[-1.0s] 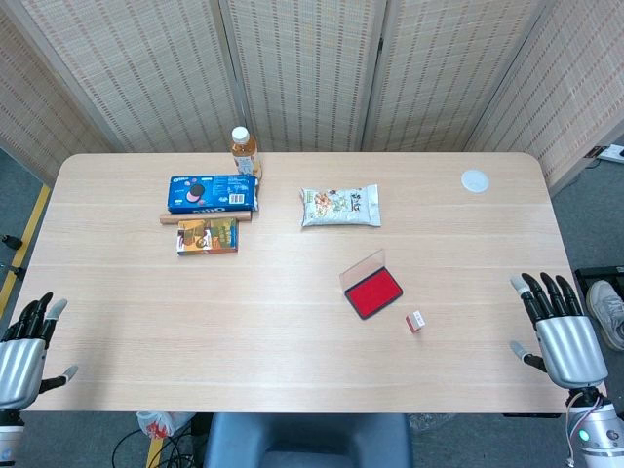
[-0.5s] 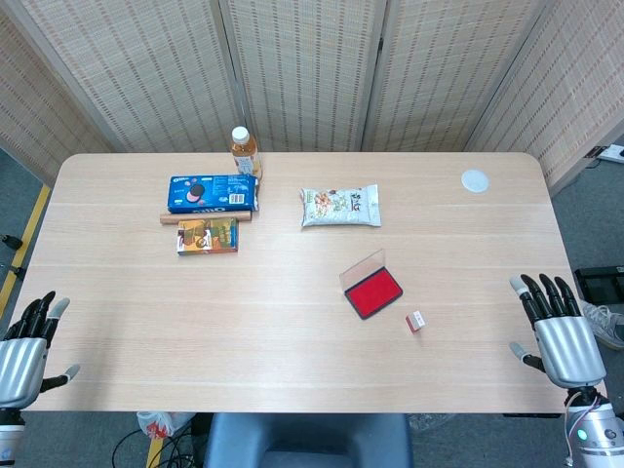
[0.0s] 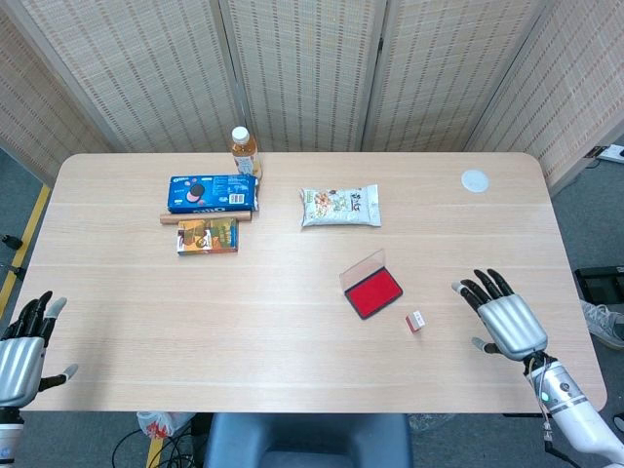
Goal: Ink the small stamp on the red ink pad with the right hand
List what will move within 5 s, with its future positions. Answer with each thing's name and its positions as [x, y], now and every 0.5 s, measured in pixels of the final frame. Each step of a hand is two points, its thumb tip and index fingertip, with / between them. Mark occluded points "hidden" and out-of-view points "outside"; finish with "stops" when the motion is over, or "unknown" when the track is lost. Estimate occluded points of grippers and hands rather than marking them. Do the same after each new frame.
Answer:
small red and white stamp: [415, 321] [415, 321] [415, 321] [415, 321] [415, 320] [412, 312] [404, 295] [386, 287] [376, 287] stops
right robot hand: [474, 339]/[453, 285] [442, 330]/[420, 287] [432, 333]/[411, 297] [426, 332]/[408, 301] [424, 330]/[409, 302] [420, 321]/[407, 296] [409, 305]/[399, 280] [391, 297]/[382, 272] [381, 296]/[371, 273] stops

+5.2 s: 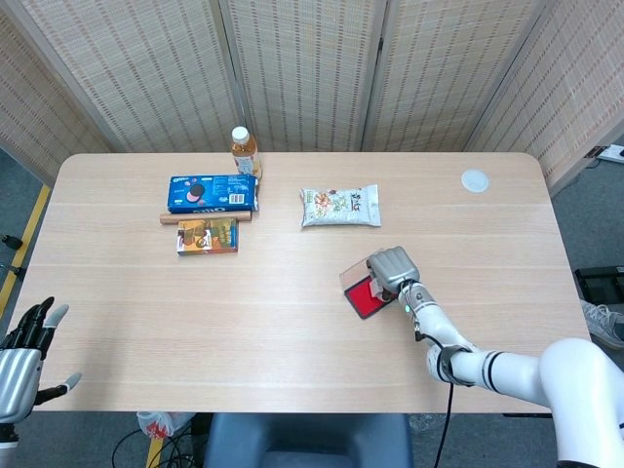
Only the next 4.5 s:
small red and white stamp: [377, 288] [380, 287] [388, 301] [397, 319] stops
left robot hand: [80, 374]/[67, 306] [77, 373]/[61, 306] [64, 375]/[41, 308] [58, 376]/[31, 308] [59, 375]/[32, 308] [59, 375]/[33, 307] [59, 373]/[34, 306] [57, 372]/[31, 305] [57, 370]/[31, 303] [62, 368]/[39, 301]
right robot hand: [380, 296]/[371, 274] [384, 296]/[374, 273] [393, 310]/[382, 287] [403, 326]/[391, 305] [407, 332]/[394, 311] [408, 333]/[395, 311] [410, 333]/[391, 300] [417, 333]/[392, 287] [461, 322]/[443, 264] [493, 333]/[483, 270]

